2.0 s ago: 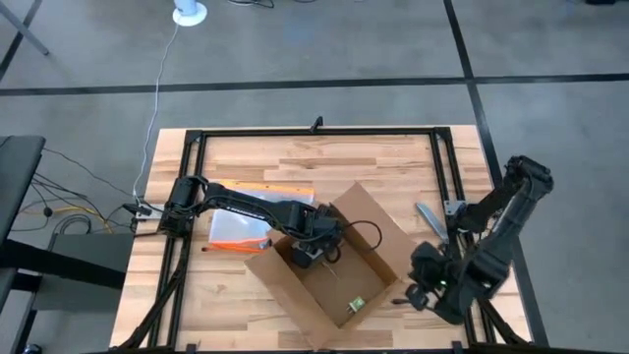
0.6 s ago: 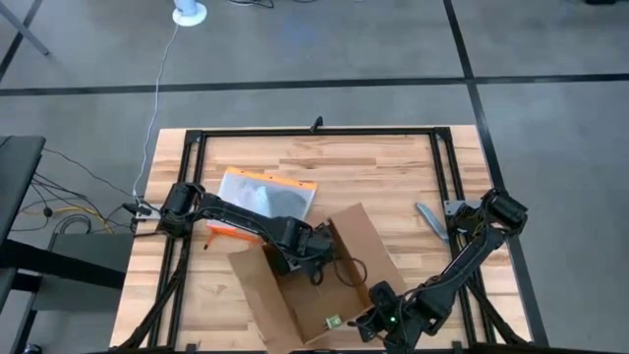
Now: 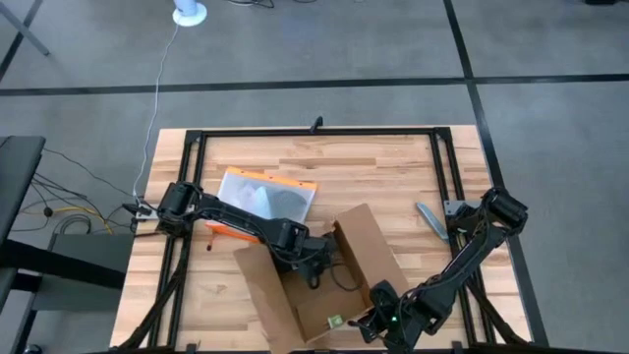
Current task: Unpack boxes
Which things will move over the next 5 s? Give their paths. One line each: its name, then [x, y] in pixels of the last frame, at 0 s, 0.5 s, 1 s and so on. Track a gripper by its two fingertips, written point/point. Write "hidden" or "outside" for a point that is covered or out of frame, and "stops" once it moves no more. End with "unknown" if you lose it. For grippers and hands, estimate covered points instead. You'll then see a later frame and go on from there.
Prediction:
brown cardboard box: [320, 282] [317, 280] [312, 278] [303, 273] [303, 276] [303, 278] [304, 279] [304, 279] [304, 279] [301, 276] [297, 265]
left gripper: [332, 251]/[327, 262] [332, 251]/[327, 264] [325, 254]/[319, 267] [310, 250]/[301, 265] [305, 248]/[296, 265] [299, 246]/[291, 265] [262, 231]/[259, 243] [253, 205]/[250, 211] [256, 205]/[253, 209] [259, 213]/[256, 223] [262, 219]/[260, 234]
right gripper: [356, 322]/[362, 315] [352, 320]/[358, 313] [348, 318]/[354, 311] [351, 313]/[357, 306] [364, 311]/[370, 303] [377, 310]/[382, 300] [329, 261]/[331, 247] [292, 268]/[289, 250] [282, 273]/[277, 253] [281, 272]/[275, 252] [279, 264]/[273, 246]

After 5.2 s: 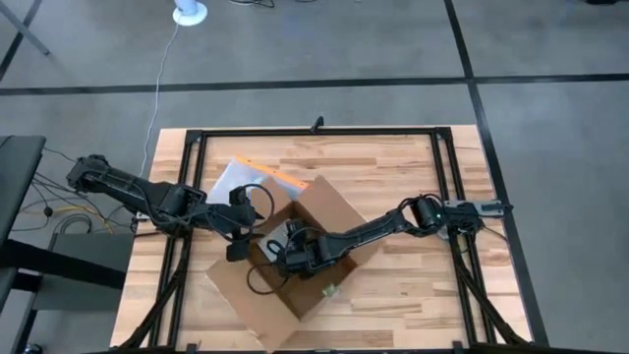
brown cardboard box: [296, 260] [292, 255] [288, 253] [285, 253] [286, 256] [304, 256] [335, 256] [365, 256] [377, 256] stops
small blue and white package: [280, 241] [273, 242] [271, 238] [280, 229] [312, 209] [323, 203] [322, 206] [320, 210] [285, 215] [260, 224] [273, 237]
left gripper: [263, 220]/[261, 236] [263, 220]/[261, 236] [263, 221]/[260, 237] [255, 225]/[252, 240] [234, 238]/[229, 249] [230, 238]/[224, 250] [238, 231]/[232, 245] [245, 223]/[239, 241] [234, 215]/[229, 229] [248, 215]/[243, 228] [262, 215]/[259, 226]
right gripper: [277, 260]/[272, 243] [272, 253]/[268, 240] [269, 247]/[266, 235] [276, 237]/[275, 227] [307, 221]/[309, 212] [321, 216]/[324, 208] [324, 219]/[326, 211] [326, 222]/[328, 214] [299, 219]/[301, 212] [275, 231]/[277, 224] [284, 241]/[285, 234]

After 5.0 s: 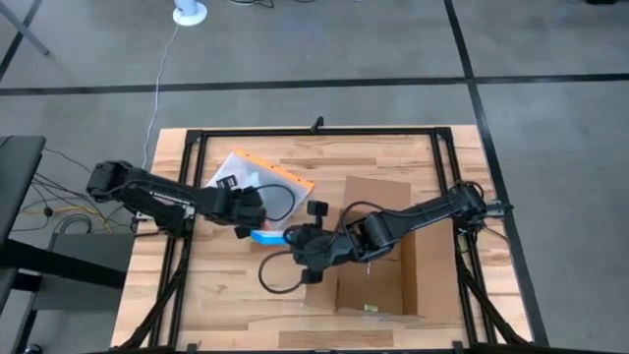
brown cardboard box: [377, 256] [377, 256] [377, 256] [377, 256] [378, 256] [378, 256] [378, 256] [378, 256] [386, 259] [395, 263] [401, 265]
clear pouch with orange trim: [255, 194] [255, 200] [255, 203] [256, 204] [258, 208] [254, 209] [250, 213] [242, 216] stops
small blue and white package: [273, 237] [265, 253] [255, 246] [251, 239] [252, 230] [253, 227] [258, 235] [250, 246] [249, 244] [248, 242] [245, 238]
left gripper: [262, 215]/[259, 226] [272, 217]/[267, 224] [270, 219]/[267, 223] [269, 221]/[266, 225] [267, 223]/[264, 227] [270, 229]/[267, 233] [270, 227]/[267, 231] [265, 228]/[262, 232] [267, 228]/[265, 232] stops
right gripper: [284, 241]/[285, 234] [279, 256]/[280, 249] [269, 252]/[270, 245] [260, 245]/[263, 238] [256, 236]/[259, 228] [254, 231]/[257, 223] [255, 229]/[258, 221] [250, 236]/[253, 227] [249, 240]/[251, 231] [248, 244]/[250, 235] [244, 244]/[246, 235]

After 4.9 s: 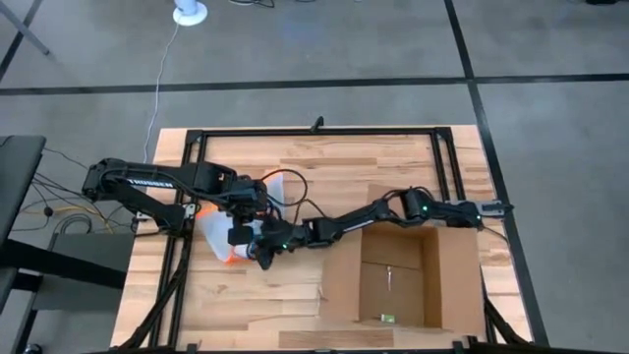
brown cardboard box: [401, 265] [401, 265] [402, 265] [402, 265] [402, 265] [402, 266] [414, 281] [426, 285] [417, 279] [398, 274] [386, 270]
right gripper: [247, 247]/[249, 238] [246, 245]/[248, 229] [270, 253]/[271, 230] [352, 278]/[354, 256] [383, 299]/[383, 280] [381, 315]/[379, 303] [371, 313]/[372, 305] [369, 307]/[373, 298] [357, 305]/[361, 297] [337, 302]/[341, 296] [341, 308]/[347, 299]

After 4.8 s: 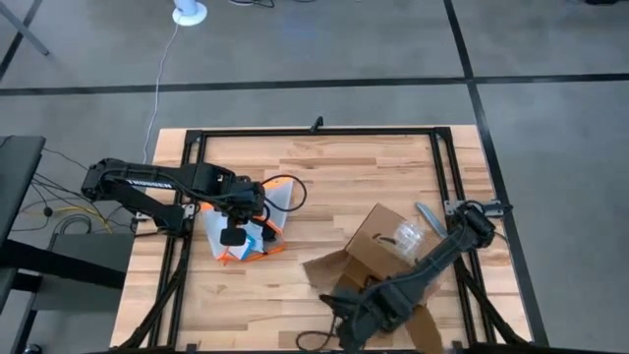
brown cardboard box: [386, 270] [386, 268] [387, 268] [387, 268] [389, 260] [390, 249] [392, 240] [389, 225] [384, 204] [374, 198] [360, 199]
clear pouch with orange trim: [247, 219] [253, 222] [276, 234] [277, 245] stops
small blue and white package: [245, 240] [247, 236] [257, 222] stops
left gripper: [274, 235]/[270, 239] [270, 231]/[266, 235] [260, 214]/[256, 218] [261, 210]/[257, 215] [262, 209]/[258, 214] [262, 207]/[258, 213] [262, 206]/[258, 212] [262, 206]/[258, 212] [266, 202]/[261, 213] [270, 198]/[263, 214] [270, 198]/[263, 214]
right gripper: [323, 301]/[327, 295] [364, 319]/[374, 307] [375, 326]/[385, 316] [374, 327]/[385, 316] [375, 321]/[387, 310] [377, 313]/[390, 303] [378, 303]/[391, 294] [365, 270]/[380, 264] [357, 245]/[374, 239] [347, 238]/[365, 230] [338, 240]/[355, 233]

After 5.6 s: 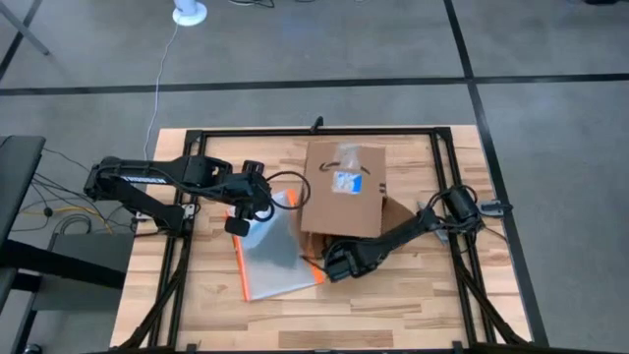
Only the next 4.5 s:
brown cardboard box: [345, 200] [344, 201] [340, 193] [335, 181] [336, 181] [336, 181] [340, 183] [345, 185] [353, 189] [360, 195]
left gripper: [270, 198]/[263, 214] [260, 209]/[257, 226] [251, 231]/[247, 248] [247, 257]/[240, 272] [248, 261]/[242, 273] [247, 259]/[241, 271] [246, 260]/[241, 270] stops
right gripper: [327, 242]/[344, 236] [321, 244]/[338, 236] [307, 233]/[323, 224] [303, 235]/[315, 225] [319, 254]/[329, 242] [320, 231]/[330, 217] [327, 206]/[334, 193] [337, 179]/[341, 169] [352, 166]/[355, 153] [371, 170]/[376, 150]

